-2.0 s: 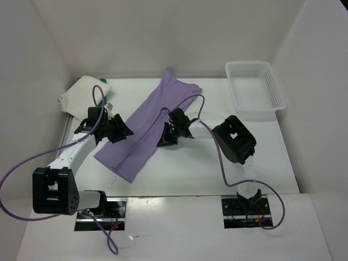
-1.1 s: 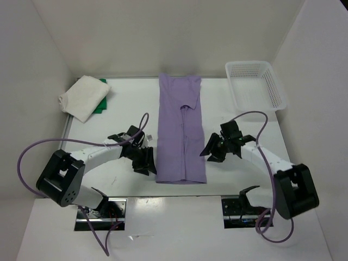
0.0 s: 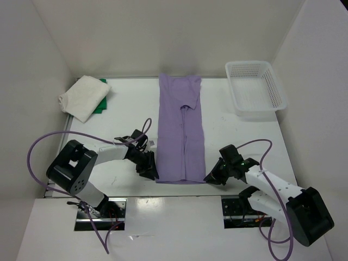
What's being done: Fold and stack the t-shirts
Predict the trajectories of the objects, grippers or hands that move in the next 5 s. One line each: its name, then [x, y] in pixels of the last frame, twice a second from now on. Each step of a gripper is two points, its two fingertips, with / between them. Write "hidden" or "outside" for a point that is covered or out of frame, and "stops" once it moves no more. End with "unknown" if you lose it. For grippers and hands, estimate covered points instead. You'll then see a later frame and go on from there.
purple t-shirt: [181, 130] [180, 133] [180, 117] [180, 111] [181, 109] [181, 109] [181, 112] [180, 118] [179, 123] [179, 125] [177, 132]
robot's left gripper: [155, 179]/[159, 178] [157, 182]/[157, 182] [155, 137]/[155, 137] [158, 116]/[158, 116] [161, 109]/[162, 108] [162, 114]/[165, 113] [166, 143]/[168, 141] [151, 157]/[156, 155] [144, 156]/[149, 153] [148, 153]/[150, 152] [147, 160]/[147, 160]
robot's right gripper: [205, 180]/[206, 181] [200, 183]/[200, 183] [205, 136]/[205, 136] [203, 114]/[203, 114] [204, 112]/[204, 113] [202, 110]/[202, 110] [191, 136]/[191, 136] [188, 154]/[189, 154] [193, 157]/[201, 161] [193, 161]/[196, 162] [195, 162]/[195, 162]

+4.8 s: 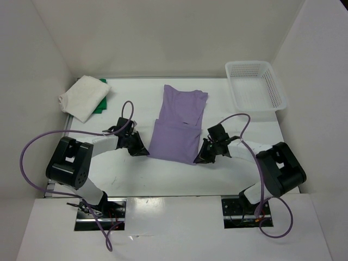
purple t-shirt: [179, 125] [175, 141] [175, 127] [178, 119] [178, 118] [178, 118] [178, 118] [178, 118] [178, 118] [178, 118] [179, 107]
robot's left gripper: [148, 154]/[148, 154] [145, 171]/[145, 171] [153, 109]/[153, 109] [159, 100]/[159, 100] [155, 89]/[157, 88] [165, 101]/[167, 100] [153, 98]/[155, 95] [161, 131]/[164, 129] [151, 129]/[160, 123] [151, 118]/[161, 113] [171, 108]/[171, 108]
robot's right gripper: [194, 162]/[194, 162] [196, 173]/[196, 173] [200, 120]/[200, 120] [202, 105]/[202, 105] [202, 98]/[202, 98] [189, 107]/[189, 107] [187, 103]/[188, 104] [193, 125]/[193, 125] [194, 125]/[198, 127] [196, 119]/[202, 122] [196, 121]/[202, 124]

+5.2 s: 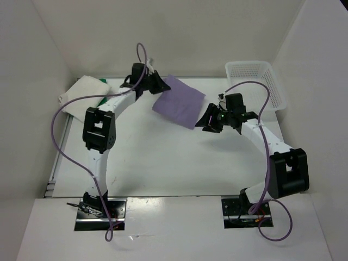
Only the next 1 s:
purple t-shirt: [179, 102] [89, 91] [85, 89]
robot's left gripper: [169, 88]/[169, 88] [71, 92]/[77, 79] [89, 122]/[95, 107]
robot's right gripper: [196, 125]/[202, 128] [194, 128]/[201, 132] [191, 130]/[202, 136]

